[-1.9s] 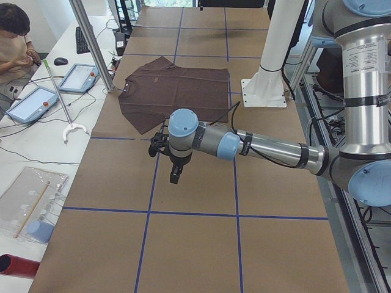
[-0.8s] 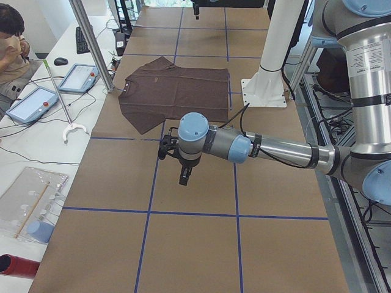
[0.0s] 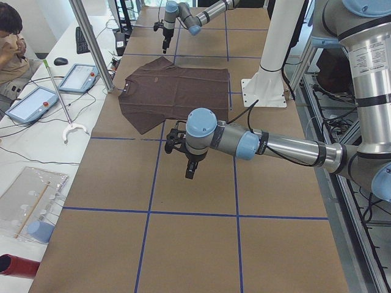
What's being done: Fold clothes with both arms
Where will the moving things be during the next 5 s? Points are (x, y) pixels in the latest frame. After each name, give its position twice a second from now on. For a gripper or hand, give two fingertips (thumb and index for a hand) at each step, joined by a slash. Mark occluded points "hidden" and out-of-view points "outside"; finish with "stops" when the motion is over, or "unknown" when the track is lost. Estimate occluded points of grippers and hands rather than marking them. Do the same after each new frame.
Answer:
robot's left gripper: (190, 174)/(196, 155) (190, 174)/(196, 154) (190, 174)/(196, 154) (190, 173)/(196, 154) (190, 173)/(196, 153) (189, 171)/(196, 151) (184, 159)/(191, 141) (168, 150)/(173, 133) (157, 136)/(159, 123) (147, 131)/(148, 119) (144, 134)/(144, 124)
robot's right gripper: (165, 53)/(168, 48) (161, 58)/(164, 52) (161, 59)/(163, 55) (161, 58)/(162, 58) (159, 62)/(159, 62) (157, 75)/(157, 75) (154, 80)/(157, 78) (171, 75)/(177, 70) (188, 57)/(193, 54) stops

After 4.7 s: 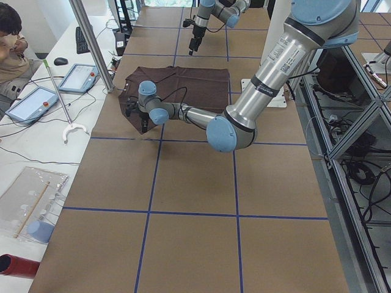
hand on the left: (13, 43)/(15, 40) (11, 46)/(14, 44) (9, 48)/(12, 48) (11, 49)/(14, 49) (13, 50)/(16, 51) (13, 49)/(16, 48) (12, 47)/(16, 45) (12, 45)/(15, 43) (12, 45)/(15, 43) (11, 47)/(14, 45) (12, 52)/(15, 52)
robot's left gripper: (145, 132)/(145, 121) (143, 135)/(144, 126) (142, 131)/(142, 129) (143, 113)/(143, 112) (153, 101)/(153, 100) (158, 96)/(156, 88) (172, 95)/(169, 83) (174, 95)/(171, 84) stops
robot's right gripper: (190, 55)/(195, 52) (191, 56)/(195, 52) (191, 57)/(195, 53) (191, 57)/(196, 53) (191, 58)/(196, 54) (193, 60)/(198, 56) (213, 73)/(218, 68) (222, 71)/(226, 66) (224, 69)/(227, 64) (225, 71)/(228, 67) (227, 70)/(227, 70)

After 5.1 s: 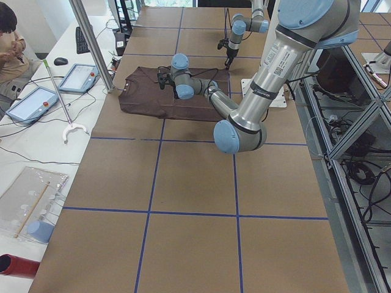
hand on the left: (12, 53)/(15, 54) (12, 50)/(15, 50) (12, 48)/(15, 46) (12, 48)/(15, 46) (12, 48)/(15, 46) (11, 48)/(14, 46) (11, 48)/(14, 46) (10, 48)/(13, 45) (10, 48)/(13, 45) (10, 48)/(13, 45) (11, 50)/(14, 50)
hand on the right: (15, 47)/(14, 52) (16, 46)/(14, 49) (16, 45)/(13, 47) (16, 45)/(13, 47) (16, 45)/(13, 47) (16, 45)/(13, 47) (16, 45)/(13, 47) (15, 45)/(12, 46) (15, 45)/(12, 46) (15, 45)/(12, 46) (23, 53)/(23, 56)
robot's left gripper: (176, 98)/(173, 86) (195, 106)/(192, 94) (229, 116)/(224, 105) (237, 122)/(231, 112) (233, 125)/(229, 116) (227, 122)/(223, 114) (225, 121)/(222, 114) (223, 116)/(223, 116) (226, 108)/(226, 107) (228, 98)/(228, 98) (196, 94)/(196, 93)
robot's right gripper: (227, 69)/(227, 69) (227, 65)/(227, 65) (227, 65)/(227, 65) (227, 65)/(227, 65) (227, 65)/(227, 65) (227, 65)/(227, 65) (227, 65)/(227, 65) (227, 65)/(227, 65) (230, 62)/(230, 62) (231, 57)/(231, 57) (201, 59)/(202, 58)

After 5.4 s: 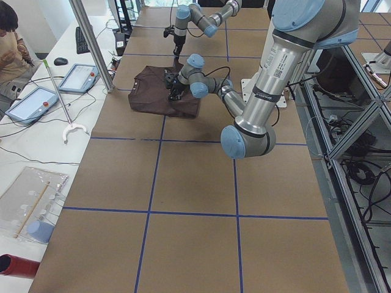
brown T-shirt: (164, 92) (160, 92) (159, 92) (159, 92) (159, 92) (159, 92) (159, 92) (159, 92) (159, 92) (162, 91) (185, 85)
hand on the left: (13, 53)/(16, 54) (14, 56)/(17, 58) (15, 58)/(18, 60) (16, 58)/(19, 61) (17, 59)/(20, 62) (16, 64)/(19, 67) (15, 72)/(18, 75) (13, 79)/(17, 83) (13, 80)/(17, 84) (13, 78)/(16, 82) (13, 62)/(16, 64)
robot's left gripper: (168, 100)/(168, 99) (149, 105)/(149, 105) (143, 104)/(142, 100) (147, 92)/(145, 83) (157, 94)/(155, 85) (158, 95)/(156, 86) (158, 95)/(156, 86) (158, 95)/(156, 87) (158, 99)/(156, 90) (159, 99)/(157, 91) (163, 97)/(161, 88)
robot's right gripper: (176, 59)/(176, 59) (157, 58)/(157, 58) (152, 58)/(152, 58) (150, 60)/(153, 55) (169, 59)/(174, 54) (179, 63)/(185, 59) (185, 66)/(191, 61) (189, 67)/(191, 65) (186, 65)/(186, 65) (188, 64)/(189, 63) (214, 59)/(214, 59)

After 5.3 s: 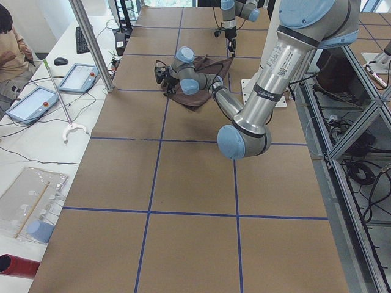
brown T-shirt: (197, 82) (206, 81) (214, 79) (214, 79) (214, 79) (211, 80) (200, 85) (188, 92) (185, 94) stops
hand on the left: (13, 53)/(16, 55) (19, 55)/(22, 58) (25, 58)/(28, 61) (28, 61)/(31, 64) (31, 65)/(34, 67) (33, 68)/(37, 69) (33, 69)/(37, 70) (33, 69)/(37, 70) (33, 69)/(37, 70) (33, 70)/(37, 71) (32, 72)/(36, 74)
hand on the right: (30, 59)/(33, 63) (30, 58)/(31, 63) (29, 58)/(30, 62) (32, 60)/(33, 64) (34, 62)/(35, 66) (36, 64)/(37, 68) (36, 65)/(37, 68) (36, 65)/(37, 68) (36, 65)/(37, 69) stops
robot's left gripper: (166, 96)/(164, 87) (182, 93)/(180, 84) (198, 97)/(194, 89) (207, 106)/(203, 99) (210, 107)/(206, 101) (202, 104)/(202, 104) (175, 97)/(175, 97) (154, 85)/(154, 85) (165, 79)/(162, 68) stops
robot's right gripper: (233, 57)/(233, 57) (252, 59)/(252, 58) (232, 55)/(235, 50) (220, 53)/(224, 49) (219, 55)/(223, 51) (218, 55)/(223, 51) (218, 56)/(222, 52) (210, 66)/(215, 62) (204, 77)/(208, 72) (207, 81)/(208, 73) (213, 82)/(211, 73)

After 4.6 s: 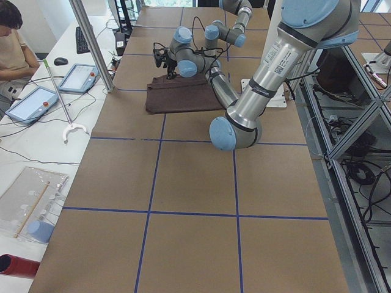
brown T-shirt: (185, 94) (185, 94) (185, 94) (185, 94) (185, 94) (185, 93) (185, 93) (185, 93) (185, 93) (181, 91) (177, 89)
hand on the left: (33, 70)/(37, 71) (32, 73)/(36, 74) (32, 71)/(36, 73) (33, 69)/(36, 70) (33, 68)/(37, 68) (32, 65)/(36, 65) (29, 59)/(33, 62) (28, 59)/(32, 62) (27, 58)/(31, 61) (27, 60)/(30, 63) (27, 62)/(30, 65)
hand on the right: (36, 65)/(37, 69) (35, 68)/(36, 72) (36, 66)/(37, 70) (36, 65)/(37, 68) (36, 63)/(38, 66) (34, 61)/(37, 64) (31, 58)/(33, 63) (30, 57)/(32, 61) (28, 56)/(30, 60) (32, 57)/(34, 62) (35, 59)/(38, 63)
robot's right gripper: (208, 81)/(209, 73) (213, 82)/(211, 73) (213, 80)/(211, 70) (214, 70)/(210, 61) (211, 75)/(207, 65) (199, 81)/(196, 71) (188, 75)/(185, 65) (183, 69)/(180, 60) (177, 77)/(175, 67) (171, 84)/(169, 74) (162, 78)/(160, 68)

